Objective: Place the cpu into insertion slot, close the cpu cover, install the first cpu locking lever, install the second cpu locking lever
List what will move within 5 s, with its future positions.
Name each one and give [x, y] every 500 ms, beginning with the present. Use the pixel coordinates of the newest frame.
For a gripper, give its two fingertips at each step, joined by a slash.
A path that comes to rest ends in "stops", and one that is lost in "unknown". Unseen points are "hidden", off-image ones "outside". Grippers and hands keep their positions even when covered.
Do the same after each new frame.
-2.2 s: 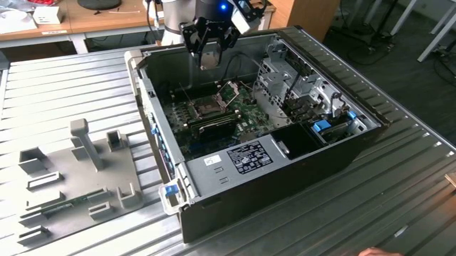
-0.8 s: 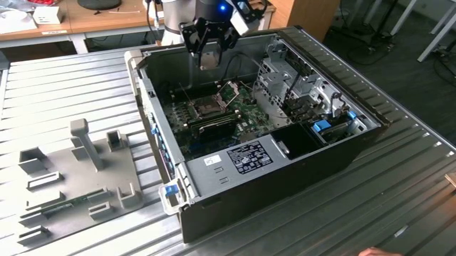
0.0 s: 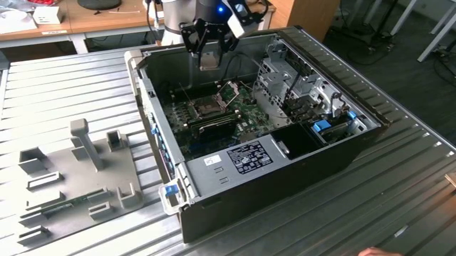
gripper: [217, 64]/[200, 66] [218, 66]/[201, 66] [218, 67]/[201, 67] [219, 68]/[202, 67] [219, 70]/[202, 68] [219, 71]/[203, 68] stops

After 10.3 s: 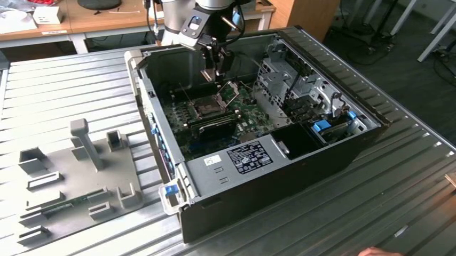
silver CPU chip: [211, 73] [211, 74] [211, 75] [209, 78] [209, 80] [208, 81] [208, 82] stops
gripper: [219, 81]/[211, 71] [219, 81]/[211, 71] [219, 82]/[211, 72] [217, 84]/[210, 74] [217, 86]/[209, 76] [217, 88]/[209, 77] [216, 89]/[208, 79] stops

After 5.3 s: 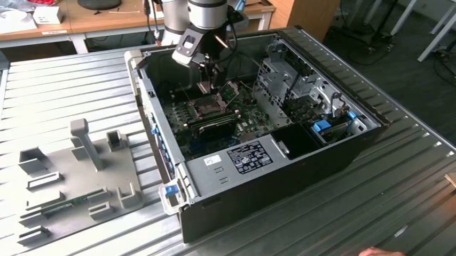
silver CPU chip: [207, 87] [207, 88] [207, 90] [207, 91] [207, 93] [207, 95] [207, 95] [207, 95] [207, 96] stops
gripper: [215, 93]/[207, 82] [214, 94]/[207, 84] [214, 96]/[207, 85] [214, 97]/[207, 87] [214, 99]/[207, 88] [214, 100]/[207, 90] stops

